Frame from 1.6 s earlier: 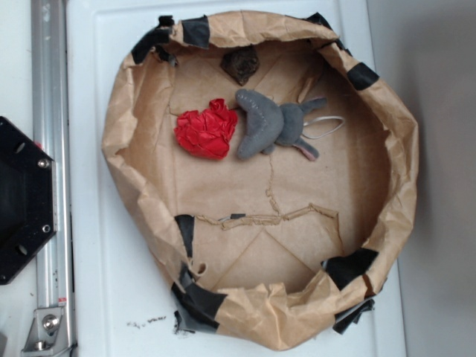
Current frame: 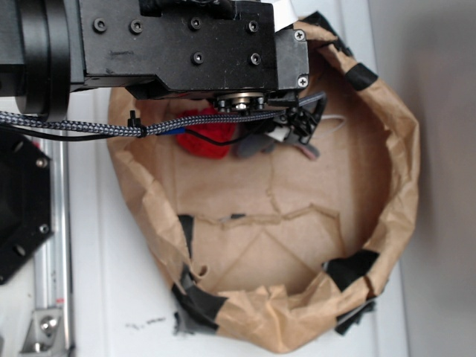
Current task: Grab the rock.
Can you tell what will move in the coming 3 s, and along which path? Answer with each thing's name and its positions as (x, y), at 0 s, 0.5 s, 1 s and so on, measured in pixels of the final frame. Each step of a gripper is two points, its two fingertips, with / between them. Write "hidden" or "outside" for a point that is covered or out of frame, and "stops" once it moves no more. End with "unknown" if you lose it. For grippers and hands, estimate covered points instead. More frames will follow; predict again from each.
crumpled red paper: (206, 130) (206, 130) (206, 130) (204, 134) (201, 140) (198, 146) (196, 150)
gray plush bunny: (275, 125) (272, 120) (272, 121) (271, 127) (266, 130) (261, 133) (258, 135)
black robot gripper: (242, 48)/(263, 99) (241, 53)/(265, 95) (241, 52)/(263, 83) (245, 60)/(264, 84) (251, 77)/(270, 101) (257, 94)/(277, 118) (260, 105)/(280, 129)

